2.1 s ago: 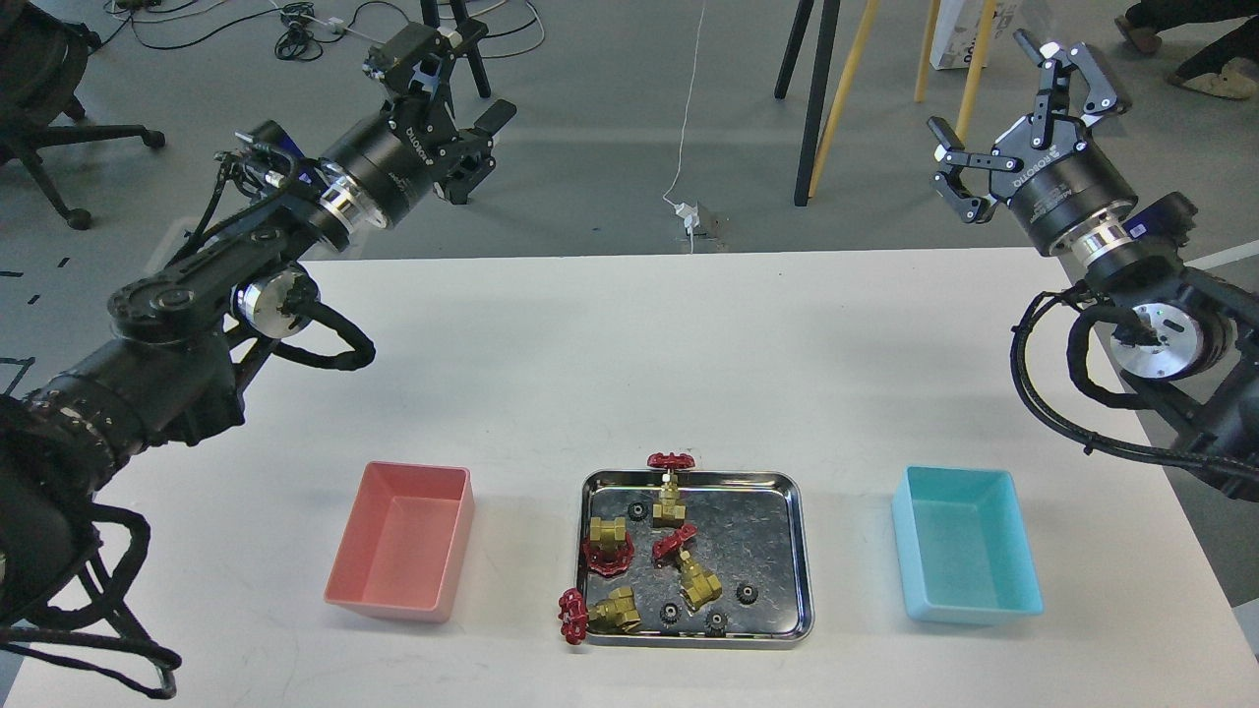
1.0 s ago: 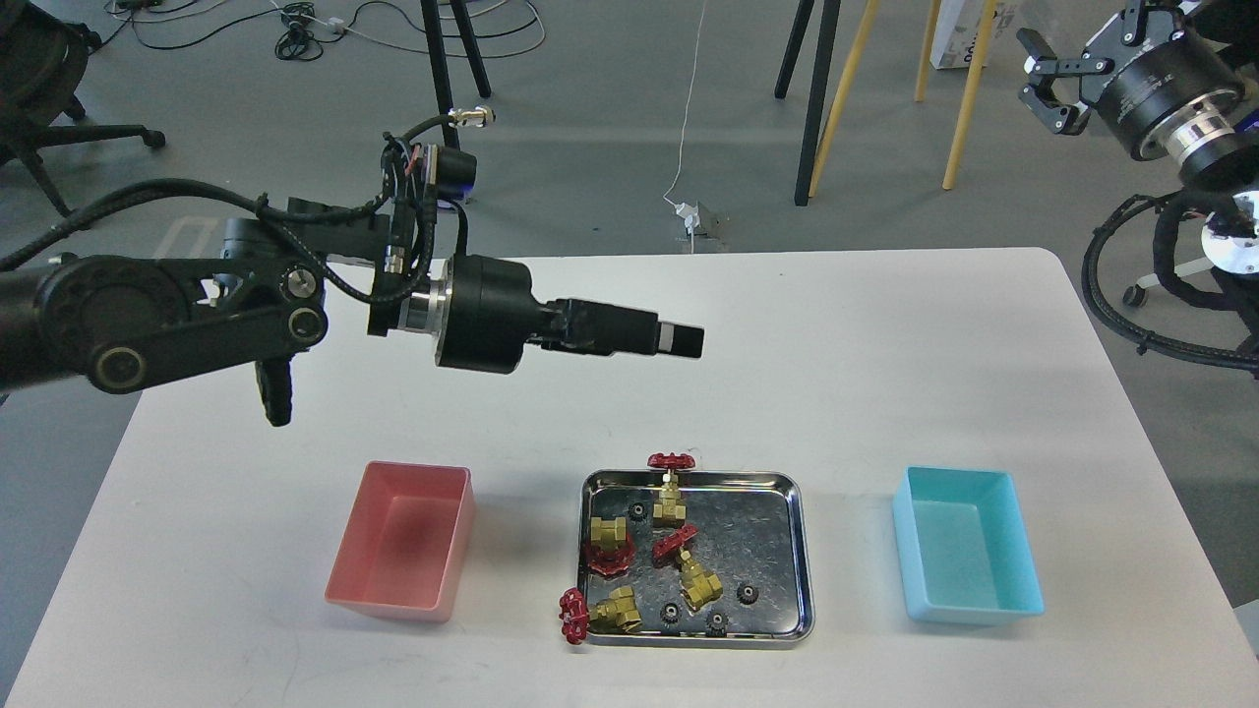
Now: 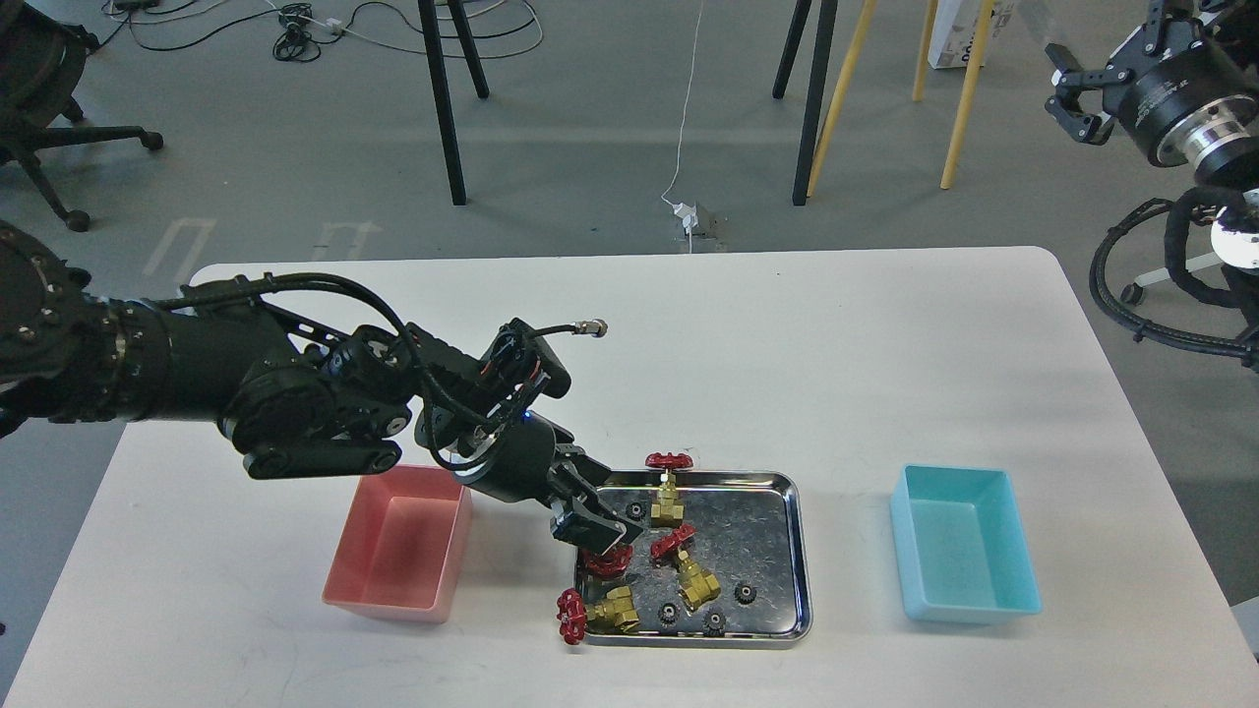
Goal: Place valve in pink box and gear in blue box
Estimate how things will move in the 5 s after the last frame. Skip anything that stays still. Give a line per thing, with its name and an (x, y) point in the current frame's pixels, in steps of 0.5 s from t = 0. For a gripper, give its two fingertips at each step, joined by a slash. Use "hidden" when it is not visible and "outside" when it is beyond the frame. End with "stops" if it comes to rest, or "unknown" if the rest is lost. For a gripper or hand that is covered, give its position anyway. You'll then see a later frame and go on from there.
brass valve with red handwheel: (608, 547) (608, 547) (608, 547) (605, 535) (582, 476) (516, 446) (408, 501) (406, 520) (415, 538) (424, 549) (421, 549)
robot's left gripper: (624, 532)/(593, 483) (616, 556)/(590, 513) (612, 547)/(599, 522) (613, 531)/(607, 518) (592, 471)/(585, 460) (497, 401)/(488, 389) (403, 489)/(396, 475) (376, 518)/(368, 504) (404, 533)/(393, 514) (413, 531)/(394, 499) (459, 260)/(429, 263)
robot's right gripper: outside/(1055, 43) outside/(1047, 59) outside/(1044, 68) outside/(1050, 72) outside/(1054, 24) outside outside outside outside/(957, 15) outside/(952, 26) (729, 134)/(776, 171)

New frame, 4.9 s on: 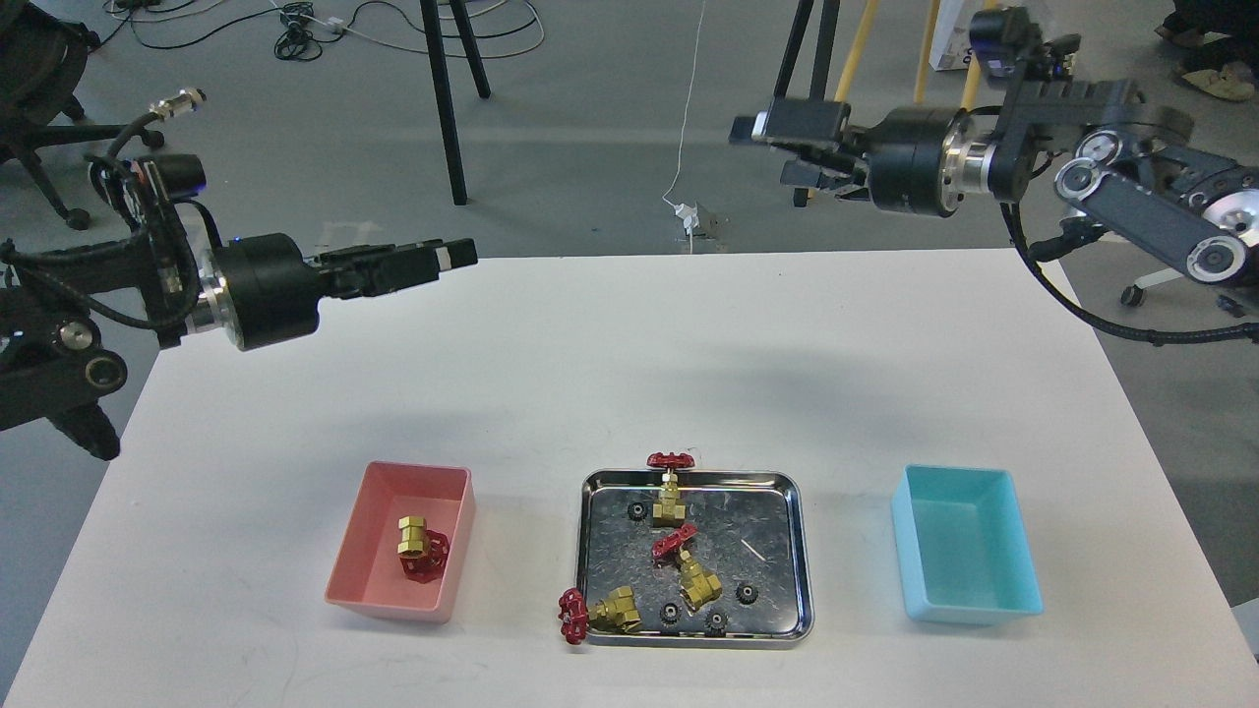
robot's left gripper: (449, 302)/(417, 294) outside/(567, 77) outside/(579, 71) (527, 41)/(565, 116) (531, 53)/(568, 127) (546, 71)/(580, 143) (546, 75)/(581, 146) (544, 84)/(577, 155) (538, 93)/(571, 162) (547, 98)/(579, 167) (545, 103)/(577, 171)
robot's right gripper: (750, 90)/(786, 147) (758, 510)/(780, 435) (762, 599)/(757, 534) (759, 611)/(750, 552) (763, 611)/(757, 559) (761, 610)/(756, 559) (758, 606)/(754, 557) (750, 611)/(748, 571) (749, 617)/(749, 579) (751, 611)/(751, 585) (751, 595)/(751, 587)

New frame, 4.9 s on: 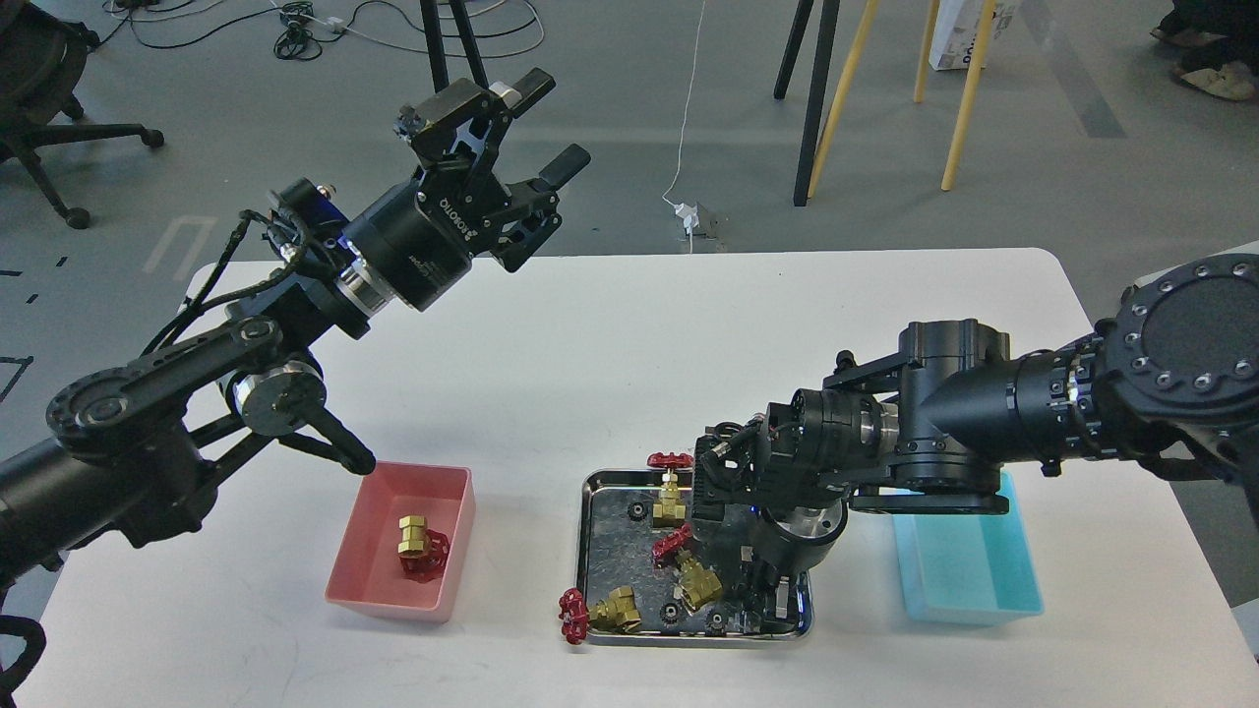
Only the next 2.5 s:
small black gear: hidden (740, 543) hidden (921, 517) (972, 574) (989, 594)
robot's left gripper: (545, 103)/(578, 172) (546, 101)/(579, 169) (582, 113)/(614, 181) (607, 122)/(636, 190) (568, 82)/(596, 151) outside
robot's right gripper: (752, 600)/(752, 590) (746, 546)/(745, 538) (959, 481)/(960, 473) (942, 526)/(966, 451) (914, 279)/(975, 237) outside

